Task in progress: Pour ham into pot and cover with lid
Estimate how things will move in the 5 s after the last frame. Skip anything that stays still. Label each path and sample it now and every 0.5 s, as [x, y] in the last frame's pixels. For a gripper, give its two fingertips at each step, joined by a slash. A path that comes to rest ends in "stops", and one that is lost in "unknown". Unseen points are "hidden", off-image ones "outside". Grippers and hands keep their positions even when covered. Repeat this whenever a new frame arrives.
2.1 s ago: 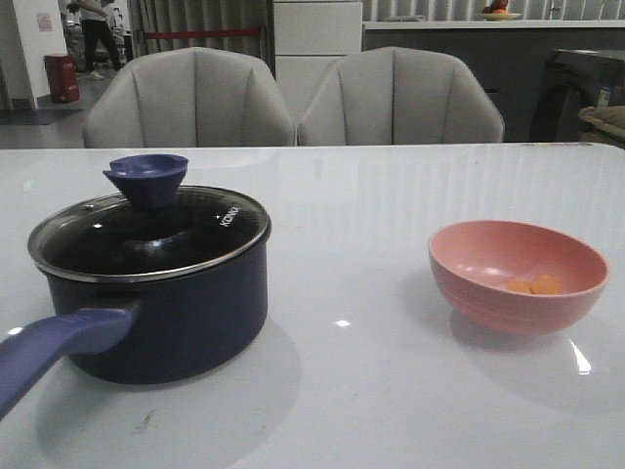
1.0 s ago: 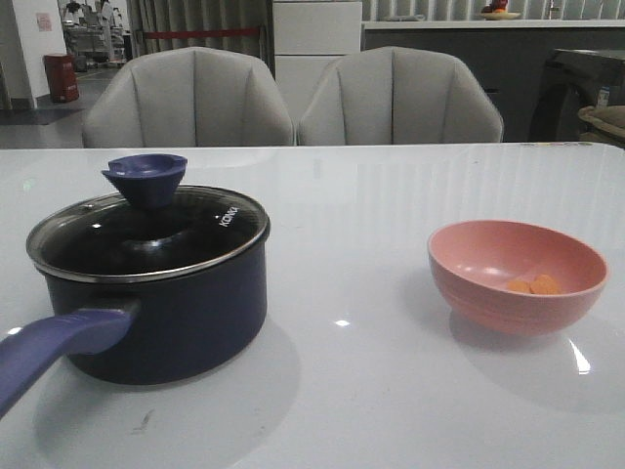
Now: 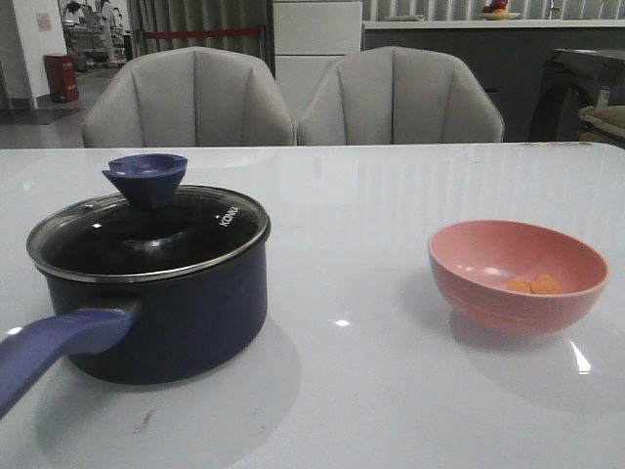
glass lid with blue knob: [148, 225] [148, 225] [148, 225] [148, 225] [148, 225] [148, 225] [148, 225] [137, 209] [110, 171] [83, 133] hidden
left gripper: outside outside outside outside [48, 122]/[143, 120] [101, 176]/[201, 178] [104, 195]/[202, 199] [92, 184]/[186, 191] [63, 143]/[159, 153] [35, 103]/[132, 115] outside

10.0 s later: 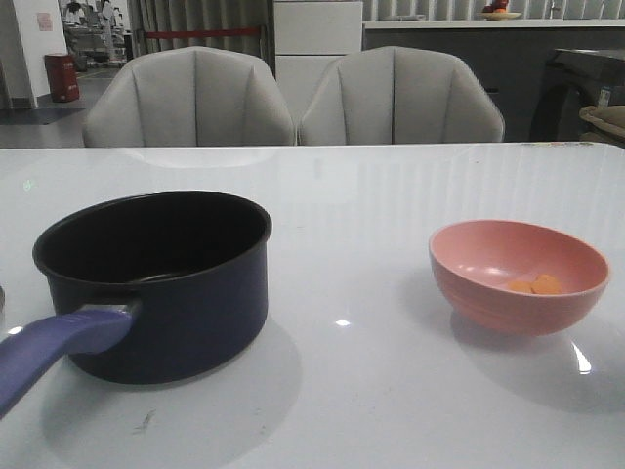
pink bowl: [519, 276] [519, 275] [503, 248] [488, 221] [472, 193] [291, 113] [227, 88] [191, 75] [154, 62] [149, 34] [235, 55]
orange ham slices: [533, 288] [533, 288] [518, 263] [503, 239] [487, 214] [297, 159] [236, 146] [206, 143] [176, 140] hidden hidden
right gripper: outside outside outside outside [515, 185]/[536, 190] [338, 99]/[359, 109] [270, 87]/[291, 99] [229, 93]/[249, 106] [187, 99]/[208, 112] [181, 72]/[202, 87] [268, 77]/[289, 90]

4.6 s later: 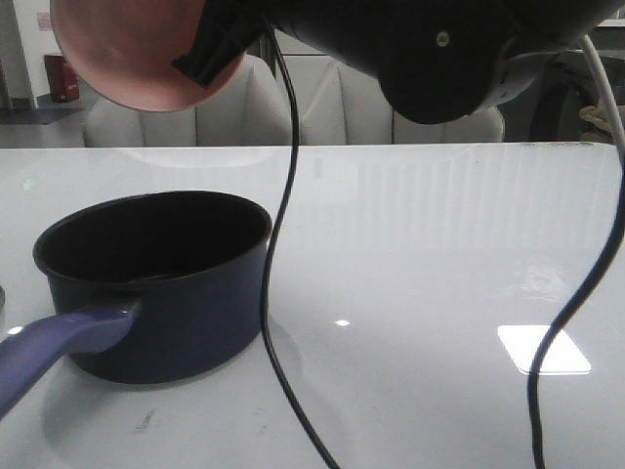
pink bowl: [148, 28] [255, 61] [361, 93] [437, 160] [494, 250] [504, 271] stops
right gripper: [180, 66]/[201, 82] [288, 79]/[310, 91] [396, 92]/[418, 101] [474, 156]/[502, 160] [533, 254]/[570, 251] [536, 233]/[602, 231] [553, 111]/[619, 109] outside outside outside outside

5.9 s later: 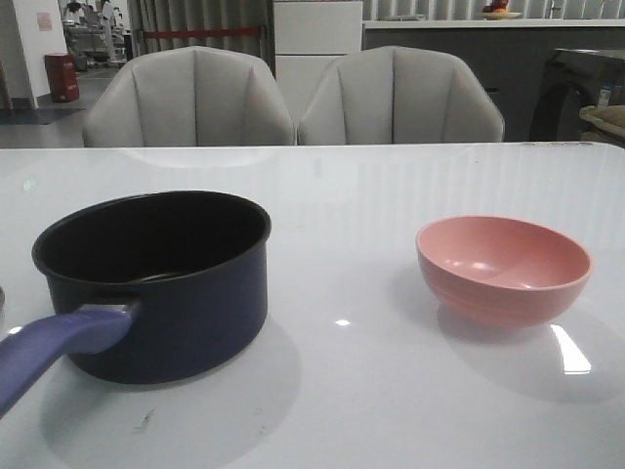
glass lid with blue knob: [1, 299] [1, 299] [1, 299] [1, 299] [1, 298] [3, 286] [4, 241] [18, 199] [80, 175] [122, 169] [135, 191]
left gripper: outside outside outside outside outside outside outside outside outside [78, 144]/[147, 154] [93, 165]/[162, 176]

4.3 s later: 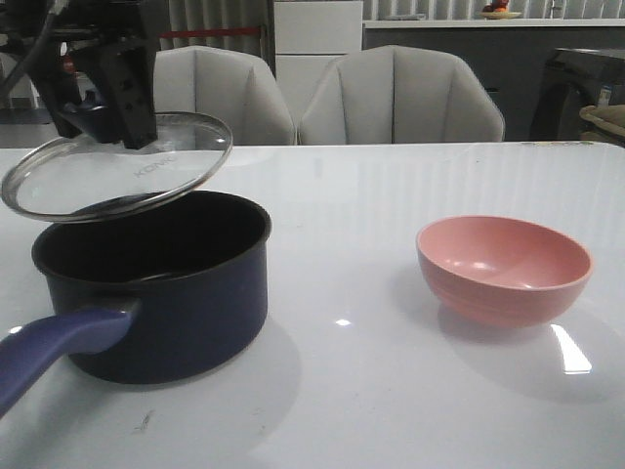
glass lid with blue knob: [116, 160] [129, 182] [143, 203] [148, 218] [141, 224] stops
left gripper: [71, 135]/[141, 146] [86, 156]/[156, 167] [101, 177]/[171, 189] [108, 190]/[179, 202] [101, 191]/[176, 204] [95, 184]/[174, 197] [72, 112]/[159, 121] outside outside outside outside

